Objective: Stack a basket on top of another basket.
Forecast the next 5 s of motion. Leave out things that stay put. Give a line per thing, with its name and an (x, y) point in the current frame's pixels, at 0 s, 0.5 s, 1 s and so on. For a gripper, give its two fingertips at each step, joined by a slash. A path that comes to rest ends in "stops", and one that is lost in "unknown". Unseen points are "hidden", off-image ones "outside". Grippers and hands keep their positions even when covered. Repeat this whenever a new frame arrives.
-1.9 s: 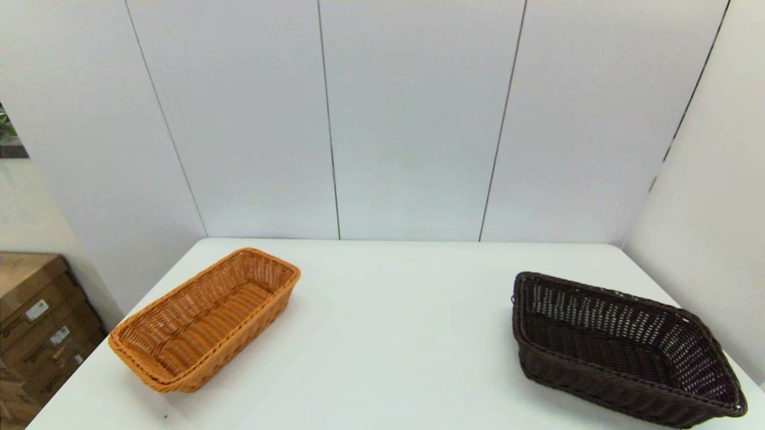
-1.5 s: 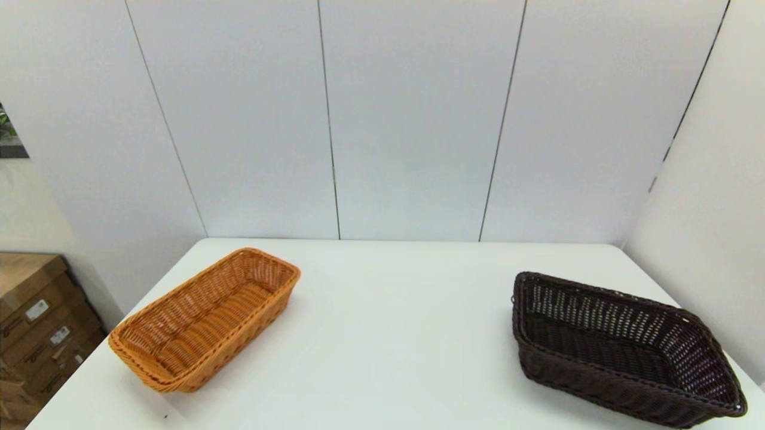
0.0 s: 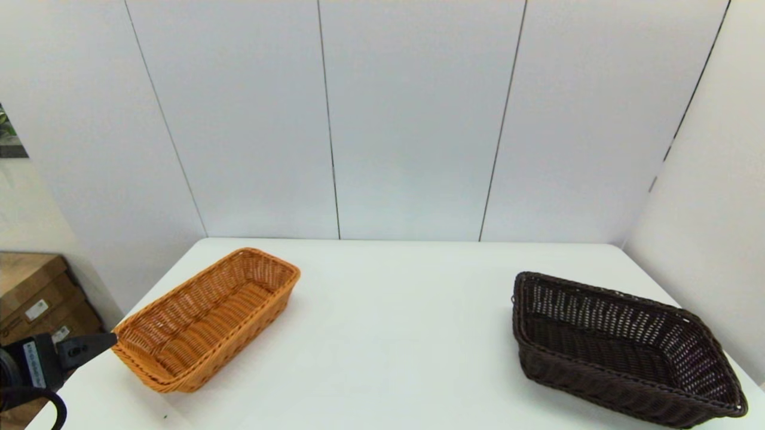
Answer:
orange wicker basket: (207, 320) (207, 320) (207, 320) (207, 320) (207, 320) (207, 320) (207, 320) (208, 320) (210, 319) (215, 321) (228, 321)
robot's left gripper: (29, 368)/(112, 335) (25, 405)/(102, 349) (33, 409)/(102, 344) (60, 419)/(121, 355) (86, 408)/(143, 348) (112, 392)/(163, 337) (125, 390)/(173, 338) (133, 394)/(181, 344) (141, 389)/(182, 345) (156, 371)/(168, 359) (160, 361)/(171, 349)

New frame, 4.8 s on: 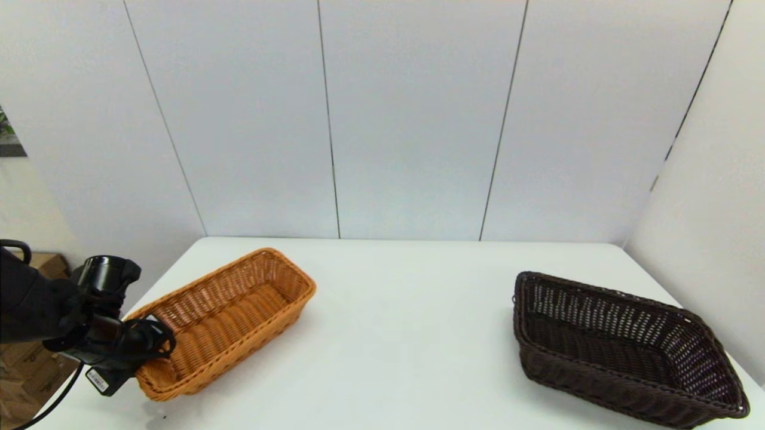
orange wicker basket: (220, 324) (248, 316) (302, 302) (338, 307) (362, 312) (376, 318) (381, 325) stops
robot's left gripper: (155, 368)/(167, 356) (184, 345)/(195, 334) (232, 307)/(242, 298) (270, 304)/(280, 296) (295, 303)/(305, 296) (306, 308)/(316, 301) (314, 313)/(324, 307) (312, 322)/(322, 316) stops

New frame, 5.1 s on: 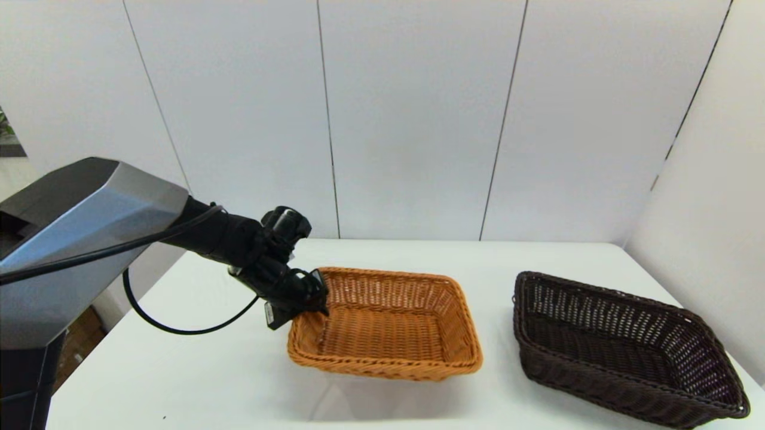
orange wicker basket: (385, 326) (387, 317) (388, 317) (392, 315) stops
robot's left gripper: (316, 320)/(326, 313) (319, 312)/(329, 305) (320, 312)/(330, 305) (323, 308)/(333, 301) (327, 307)/(336, 300) (330, 311)/(340, 304) (329, 313)/(338, 306) (328, 312)/(337, 305) (327, 313)/(336, 307) (324, 316)/(339, 306) (315, 322)/(346, 301)

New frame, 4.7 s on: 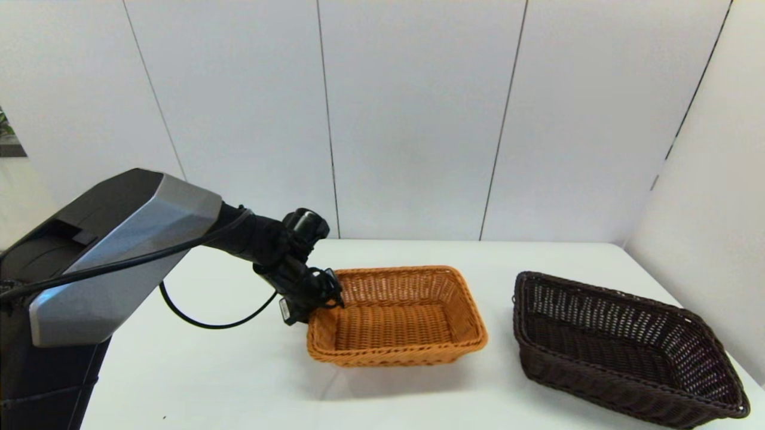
robot's left gripper: (320, 320)/(342, 305) (314, 319)/(348, 297) (316, 291)/(359, 265) (270, 281)/(327, 250) (131, 340)/(203, 324) (37, 418)/(103, 423) outside outside outside outside outside

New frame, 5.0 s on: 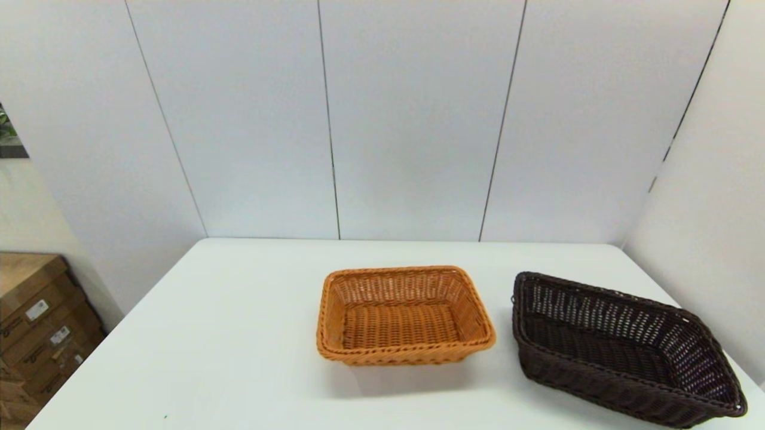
robot's right gripper: outside outside outside outside outside outside (734, 319)/outside (669, 288)/(744, 293) (670, 316)/(743, 329) (682, 344)/(753, 358) (671, 361)/(738, 376)

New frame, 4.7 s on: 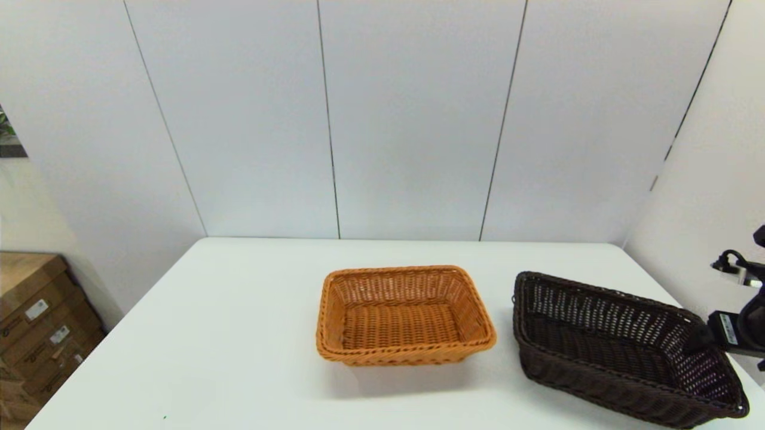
dark brown wicker basket: (624, 350) (624, 350) (623, 350) (622, 349) (625, 338) (636, 333) (644, 333) (641, 321) (625, 304) (591, 299) (546, 299)
robot's right gripper: (679, 354)/(749, 368) (663, 366)/(728, 380) (654, 374)/(712, 387) (672, 375)/(693, 380) (685, 363)/(700, 367) (704, 351)/(720, 355) (710, 343)/(724, 348) (701, 332)/(713, 340) (687, 313)/(696, 323) (637, 312)/(645, 319) (584, 310)/(590, 315)

